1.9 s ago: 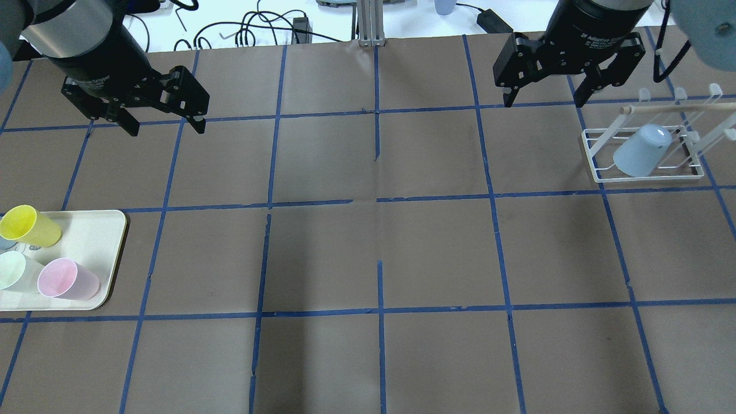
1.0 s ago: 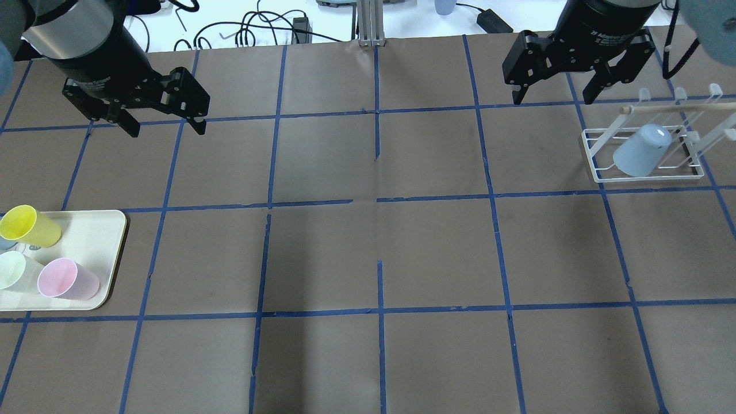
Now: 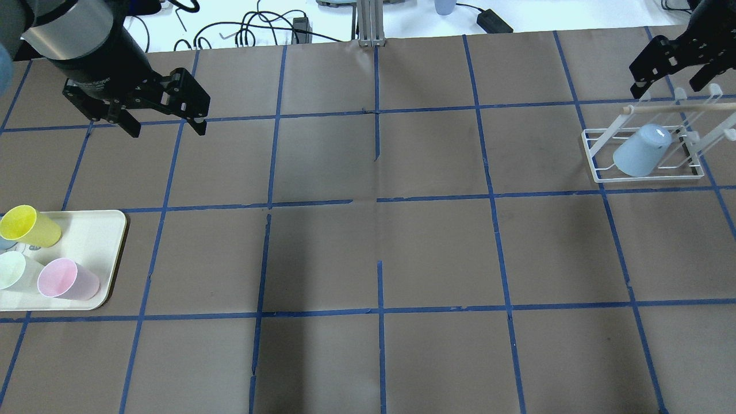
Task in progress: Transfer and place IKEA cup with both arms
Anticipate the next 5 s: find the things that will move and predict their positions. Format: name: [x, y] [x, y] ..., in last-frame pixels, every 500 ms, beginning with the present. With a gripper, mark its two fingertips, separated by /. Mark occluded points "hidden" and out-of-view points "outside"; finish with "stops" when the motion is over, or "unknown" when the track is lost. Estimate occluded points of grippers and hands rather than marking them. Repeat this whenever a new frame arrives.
light blue cup: [642, 151] [642, 151] [642, 151] [642, 151] [642, 151] [642, 151] [642, 150] [649, 145] [661, 133] [618, 133] [575, 132]
robot's left gripper: [141, 132]/[202, 130] [142, 133]/[202, 131] [142, 134]/[203, 132] [142, 134]/[202, 132] [142, 134]/[203, 132] [142, 134]/[202, 132] [141, 134]/[201, 132] [140, 134]/[200, 132] [139, 133]/[199, 131] [139, 134]/[199, 131] [156, 146]/[210, 138]
robot's right gripper: [637, 93]/[692, 87] [635, 112]/[682, 108] [630, 131]/[675, 128] [633, 139]/[677, 137] [630, 144]/[673, 141] [629, 145]/[669, 143] [632, 146]/[662, 144] [637, 139]/[668, 137] [651, 126]/[685, 123] [638, 117]/[676, 113] [591, 119]/[632, 116]

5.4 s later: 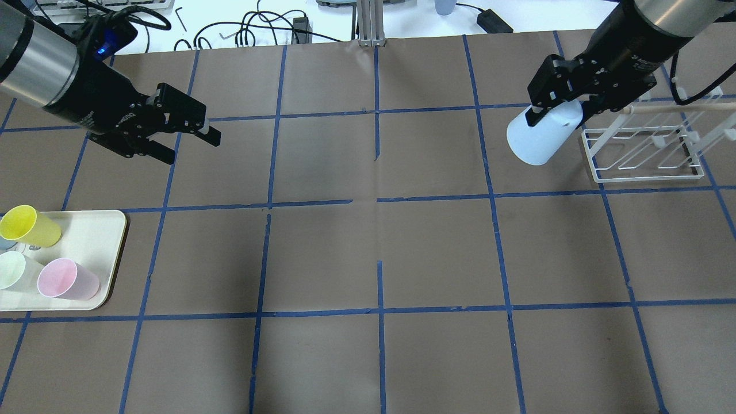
light blue cup: [544, 131] [471, 142] [396, 114] [360, 90] [339, 75] [336, 75] [333, 76] [333, 75] stops
robot's left gripper: [176, 158]/[218, 141] [221, 163]/[241, 131] [274, 136]/[275, 91] [306, 127]/[299, 77] [319, 117]/[307, 61] [325, 123]/[312, 68] [328, 122]/[310, 71] [342, 117]/[326, 72] [346, 109]/[335, 77] [345, 97]/[341, 85] [341, 89]/[340, 87]
robot's right gripper: [531, 120]/[569, 124] [462, 123]/[495, 141] [393, 86]/[418, 123] [348, 50]/[365, 100] [343, 42]/[359, 95] [339, 41]/[355, 95] [337, 41]/[353, 95] [337, 42]/[353, 95] [337, 40]/[353, 94] [337, 39]/[353, 93] [341, 25]/[362, 99]

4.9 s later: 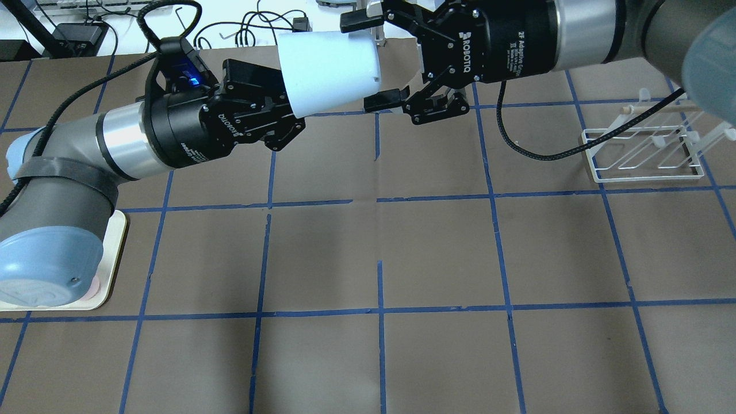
light blue cup: [329, 71] [324, 72] [314, 91] [251, 136] [187, 181] [128, 203] [90, 210] [77, 219] [75, 228] [80, 230] [84, 229]
robot's left gripper: [341, 89]/[340, 87] [337, 88]/[337, 86] [319, 111]/[319, 110] [267, 165]/[268, 164] [184, 196]/[186, 196] [111, 212]/[112, 212] [71, 210]/[72, 210] [63, 218]/[64, 218] [64, 227]/[65, 228] [70, 229]/[72, 230] [74, 230]/[75, 231]
robot's right gripper: [340, 27]/[360, 98] outside/[372, 74] [402, 7]/[437, 72] [475, 75]/[528, 105] [519, 114]/[581, 122] [510, 126]/[570, 130] [505, 109]/[566, 115] stops

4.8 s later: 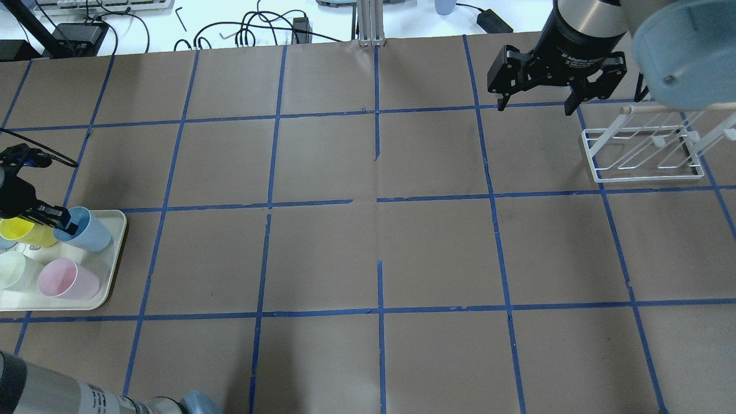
robot's left gripper: [73, 230]/[74, 230] [68, 228]/[83, 230] [60, 224]/[88, 227] [59, 221]/[86, 225] [46, 214]/[77, 218] [54, 172]/[93, 177] [131, 145]/[180, 144] [150, 138]/[206, 136] [139, 139]/[199, 136] stops

